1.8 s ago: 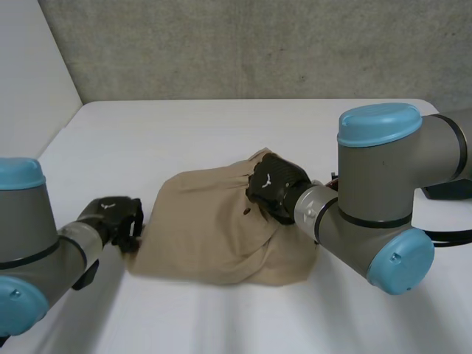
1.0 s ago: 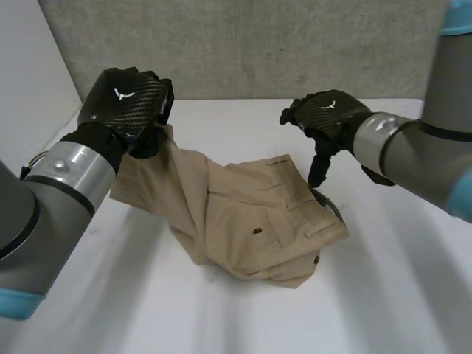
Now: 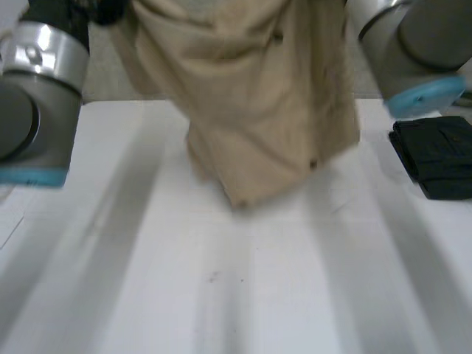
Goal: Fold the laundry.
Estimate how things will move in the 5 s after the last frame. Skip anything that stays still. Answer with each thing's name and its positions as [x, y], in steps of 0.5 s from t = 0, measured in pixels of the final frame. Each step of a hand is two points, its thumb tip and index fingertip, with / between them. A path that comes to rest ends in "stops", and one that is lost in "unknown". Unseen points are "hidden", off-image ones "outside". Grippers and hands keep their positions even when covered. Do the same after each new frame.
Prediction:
khaki shorts: [251, 77] [254, 131] [238, 188] [237, 202] [245, 177] [237, 204] [240, 209] [247, 170] [253, 189] [258, 209] [264, 229]
left hand: [118, 15]/[130, 1] [142, 124]/[150, 103] [145, 220]/[161, 170] [150, 259]/[170, 211] [131, 171]/[140, 143] [144, 173]/[152, 152] [148, 176]/[156, 155] [150, 139]/[156, 122] [145, 172]/[155, 153] [140, 205]/[153, 183] [136, 237]/[151, 214]
right hand: outside [317, 114]/[301, 92] [322, 211]/[308, 189] [325, 236]/[313, 215] [352, 181]/[334, 160] [330, 255]/[309, 220] [340, 288]/[308, 234] [339, 142]/[324, 122] [344, 172]/[324, 150] [348, 202]/[324, 179] [353, 232]/[324, 208]

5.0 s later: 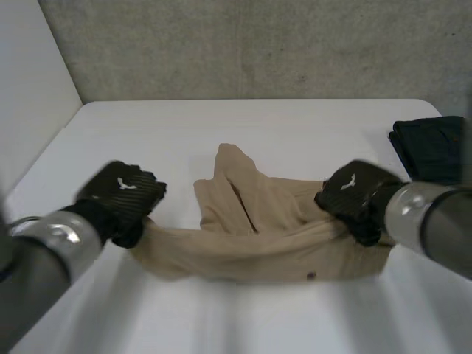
khaki shorts: [264, 229] [248, 158] [237, 121] [247, 208] [249, 258] [249, 258] [249, 258] [248, 258] [248, 258] [246, 256] [243, 251]
left hand: [136, 237]/[151, 214] [141, 172]/[153, 152] [143, 148]/[152, 128] [134, 249]/[152, 219] [158, 202]/[187, 140] [162, 202]/[180, 169] [163, 200]/[178, 175] [163, 206]/[182, 169] [160, 214]/[177, 188] [153, 232]/[170, 210] [154, 284]/[174, 251]
right hand: [353, 232]/[324, 208] [328, 165]/[307, 141] [314, 137]/[298, 114] [338, 253]/[316, 233] [353, 302]/[330, 282] [351, 311]/[329, 290] [350, 316]/[328, 296] [350, 318]/[328, 298] [350, 319]/[327, 300] [349, 311]/[326, 290] [345, 289]/[323, 264]

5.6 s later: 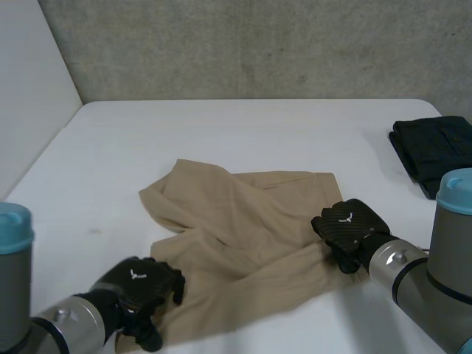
khaki shorts: [240, 246] [243, 238] [247, 230] [253, 151] [243, 98] [247, 186] [247, 241] [246, 264] [240, 264] [235, 263] [235, 263]
left hand: [155, 347]/[178, 301] [135, 294]/[156, 259] [114, 242]/[133, 218] [142, 108]/[156, 85] [145, 86]/[157, 62] [134, 242]/[150, 217] [158, 236]/[181, 197] [174, 202]/[195, 166] [158, 213]/[170, 195] [155, 204]/[168, 171] [156, 214]/[171, 178]
right hand: [341, 263]/[319, 232] [368, 250]/[342, 220] [395, 236]/[365, 208] [368, 106]/[350, 81] [351, 86]/[337, 63] [350, 223]/[328, 200] [352, 294]/[328, 272] [353, 319]/[330, 299] [351, 315]/[329, 295] [348, 312]/[326, 292] [348, 311]/[327, 290]

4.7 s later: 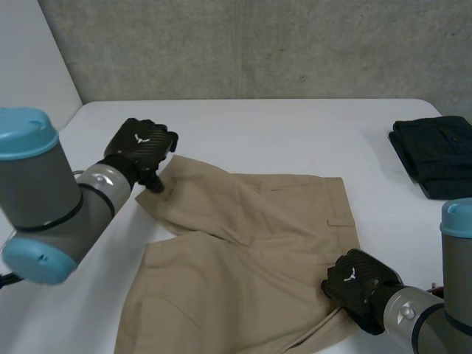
khaki shorts: [235, 263] [235, 263] [235, 263] [235, 263] [235, 263] [234, 263] [232, 263] [238, 241] [239, 242] [241, 236] [249, 217]
left hand: [159, 190]/[174, 148] [154, 231]/[169, 199] [153, 223]/[171, 187] [160, 213]/[180, 176] [156, 212]/[171, 185] [144, 222]/[159, 190] [133, 232]/[152, 180] [143, 328]/[170, 262] [140, 301]/[158, 249] [152, 290]/[168, 257] [164, 226]/[181, 177]
right hand: [347, 310]/[325, 290] [349, 311]/[327, 291] [348, 313]/[326, 292] [347, 316]/[325, 295] [347, 318]/[324, 298] [346, 311]/[323, 290] [344, 297]/[322, 277] [348, 254]/[330, 225] [351, 259]/[332, 229] [359, 247]/[341, 213] [355, 209]/[338, 162]

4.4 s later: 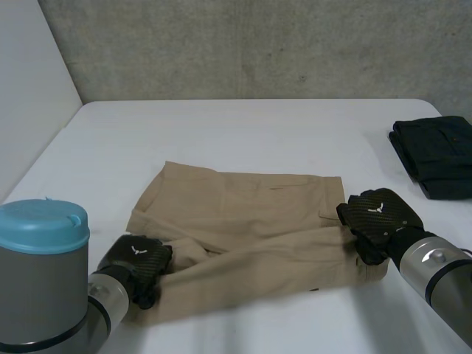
khaki shorts: [240, 240] [247, 221] [254, 201] [245, 204] [268, 206] [280, 210] [264, 219] [254, 223] [254, 223] [254, 223] [253, 212]
left hand: [150, 303]/[166, 273] [162, 239]/[178, 193] [174, 175]/[191, 114] [156, 212]/[172, 154] [153, 202]/[169, 137] [167, 200]/[183, 133] [204, 229]/[216, 168] [226, 237]/[246, 177] [215, 180]/[252, 97] [216, 190]/[255, 108] [217, 194]/[256, 114]
right hand: [360, 254]/[342, 223] [355, 217]/[339, 172] [351, 179]/[335, 122] [336, 217]/[325, 186] [317, 197]/[301, 170] [303, 189]/[283, 158] [300, 224]/[280, 179] [309, 226]/[285, 169] [306, 243]/[287, 170] [275, 275]/[247, 213] [270, 247]/[249, 197]

